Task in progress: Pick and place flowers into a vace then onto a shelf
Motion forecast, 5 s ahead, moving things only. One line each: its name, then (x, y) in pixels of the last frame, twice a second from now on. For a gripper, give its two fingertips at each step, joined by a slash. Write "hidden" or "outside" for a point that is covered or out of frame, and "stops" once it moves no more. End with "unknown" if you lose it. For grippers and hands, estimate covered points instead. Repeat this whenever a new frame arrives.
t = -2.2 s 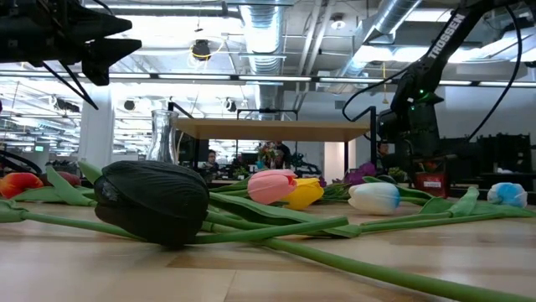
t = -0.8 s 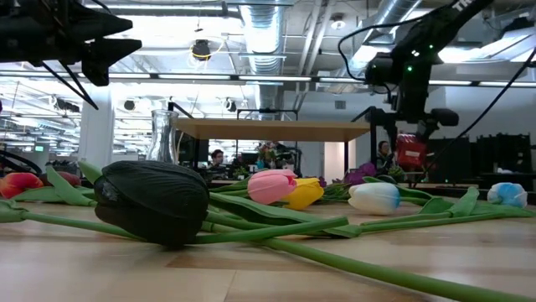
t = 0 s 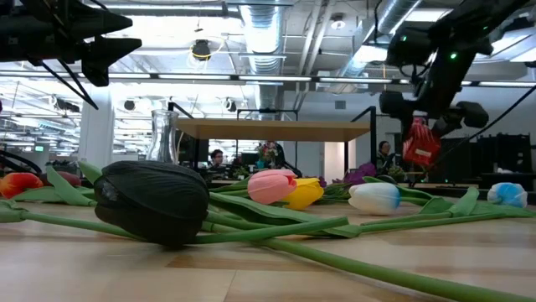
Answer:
red ribbed glass vase: (421, 143) (416, 140) (416, 156) (416, 168) (419, 170) hidden hidden (412, 134) (410, 117) (410, 101) (408, 116)
robot's right gripper: (402, 141)/(424, 144) (391, 133)/(412, 138) (392, 153)/(415, 155) (388, 166)/(412, 168) (386, 170)/(409, 173) (382, 170)/(405, 172) (391, 187)/(415, 191) (387, 137)/(408, 143) (385, 99)/(404, 108) (387, 85)/(406, 95) (385, 102)/(404, 108)

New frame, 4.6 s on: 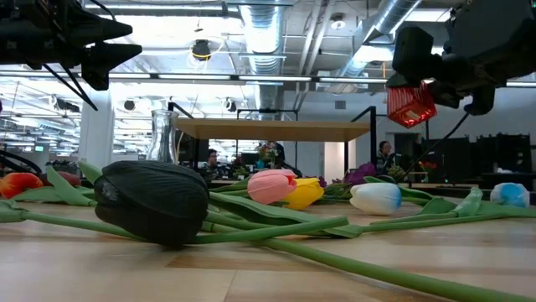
red ribbed glass vase: (410, 98) (408, 121) (401, 143) (396, 142) (392, 141) (392, 141) (391, 144) (388, 143) (385, 142) (383, 143) (383, 148)
robot's left gripper: (142, 48)/(133, 31) (142, 48)/(133, 31) (142, 49)/(133, 33) (142, 50)/(134, 35) (142, 51)/(134, 35) (142, 52)/(134, 37) (142, 52)/(134, 36) (142, 52)/(133, 37) (141, 68)/(133, 55) (140, 80)/(132, 69) (140, 80)/(132, 70)
robot's right gripper: (387, 84)/(406, 93) (383, 110)/(403, 115) (378, 136)/(399, 139) (373, 135)/(395, 137) (370, 133)/(391, 134) (369, 133)/(391, 135) (367, 138)/(389, 138) (363, 135)/(385, 135) (360, 133)/(382, 133) (360, 138)/(382, 136) (360, 139)/(382, 137)

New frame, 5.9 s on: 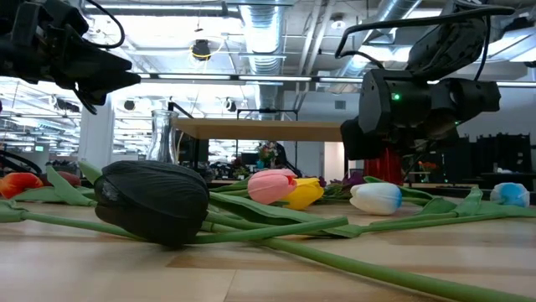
red ribbed glass vase: (383, 159) (394, 161) (405, 164) stops
robot's right gripper: (363, 152)/(385, 150) (363, 157)/(386, 155) (381, 164)/(403, 159) (384, 163)/(407, 159) (386, 165)/(408, 160) (383, 165)/(409, 160) (384, 142)/(409, 138) (400, 80)/(420, 80) (463, 75)/(438, 78) (496, 145)/(455, 136) (531, 195)/(475, 179)

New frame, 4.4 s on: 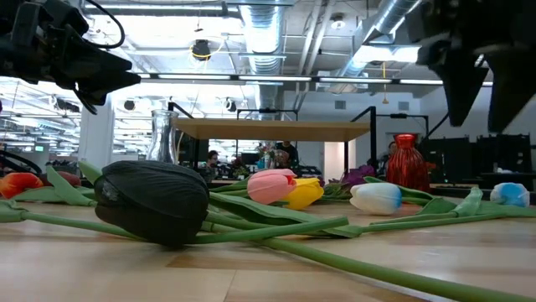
blue and white tulip: (467, 205) (467, 205) (469, 205) (472, 204) (471, 169) (424, 85) (365, 54) (336, 55) (326, 53) (318, 52) (309, 53)
robot's left gripper: (140, 81)/(132, 70) (140, 81)/(132, 70) (140, 81)/(132, 70) (140, 81)/(132, 70) (140, 81)/(132, 70) (141, 75)/(134, 65) (140, 29)/(132, 11) (130, 52)/(135, 37) (142, 55)/(143, 37) (202, 20)/outside (280, 53)/(277, 29)
robot's right gripper: (492, 132)/(456, 126) (526, 187)/(470, 172) (529, 219)/(488, 204) (514, 216)/(503, 212) (522, 173)/(521, 172) (452, 82)/(452, 82) (396, 67)/(395, 67) (362, 63)/(361, 63) (360, 62)/(359, 62) (342, 67)/(341, 67) (328, 58)/(327, 57)

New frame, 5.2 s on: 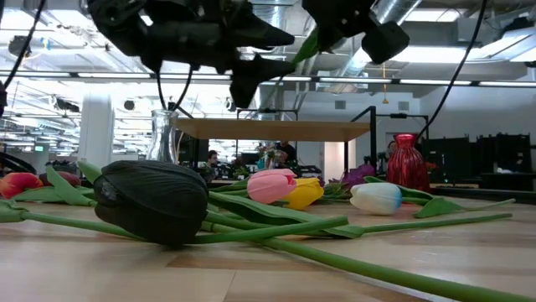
blue and white tulip: (305, 53) (317, 61) (307, 56) (292, 50) (287, 49) (289, 50) (290, 48) (288, 38) (276, 16) (265, 3) (260, 3)
robot's left gripper: (298, 66)/(296, 41) (297, 36)/(289, 7) (291, 71)/(293, 51) (295, 62)/(296, 39) (295, 54)/(295, 50) (295, 54)/(295, 54) (295, 56)/(295, 55) (295, 55)/(295, 55) (287, 1)/(287, 1) outside outside
robot's right gripper: (321, 48)/(321, 48) (336, 62)/(335, 61) (330, 55)/(330, 54) (311, 43)/(310, 43) (310, 44)/(309, 43) (311, 39)/(309, 36) (331, 49)/(318, 30) (353, 40)/(351, 22) (398, 40)/(407, 36) outside outside

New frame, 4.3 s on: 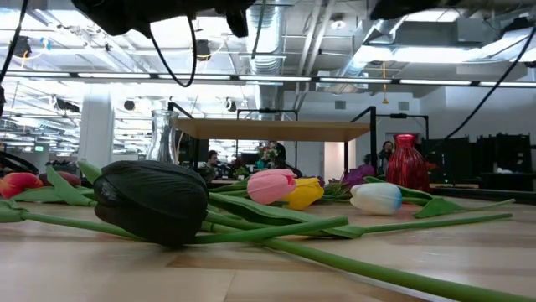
blue and white tulip: (266, 3) (262, 3) (261, 3) (272, 3) (283, 3) (304, 5) (359, 16) (390, 43) (398, 55) (401, 64) (402, 79)
robot's left gripper: outside outside outside outside (296, 3)/outside (285, 43)/(286, 30) (265, 15)/(264, 2) outside (217, 11)/outside stops
robot's right gripper: (371, 18)/(381, 18) outside outside outside outside outside outside (388, 18)/(389, 19) (389, 18)/(390, 18) (392, 23)/(393, 24) (394, 50)/(395, 51)

